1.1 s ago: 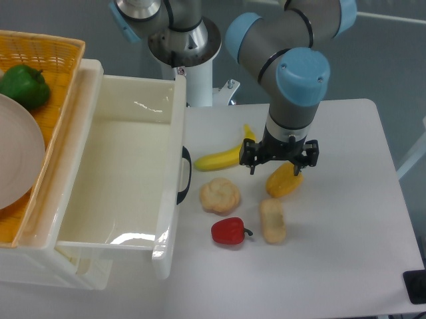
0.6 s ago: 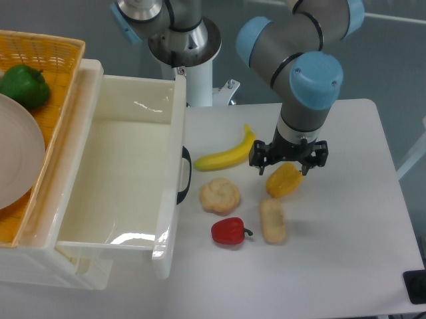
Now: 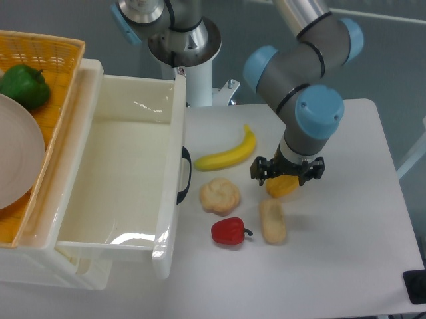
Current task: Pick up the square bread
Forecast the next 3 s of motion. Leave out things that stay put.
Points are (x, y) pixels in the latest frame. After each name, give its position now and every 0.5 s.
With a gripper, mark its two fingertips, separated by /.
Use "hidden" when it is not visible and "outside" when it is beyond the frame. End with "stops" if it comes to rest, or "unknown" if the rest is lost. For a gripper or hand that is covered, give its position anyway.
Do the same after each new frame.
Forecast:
gripper: (301, 181)/(264, 181) (299, 196)/(264, 195) (292, 207)/(257, 205) (288, 213)/(254, 211) (284, 214)/(258, 213) (275, 216)/(271, 216) (282, 215)/(278, 215)

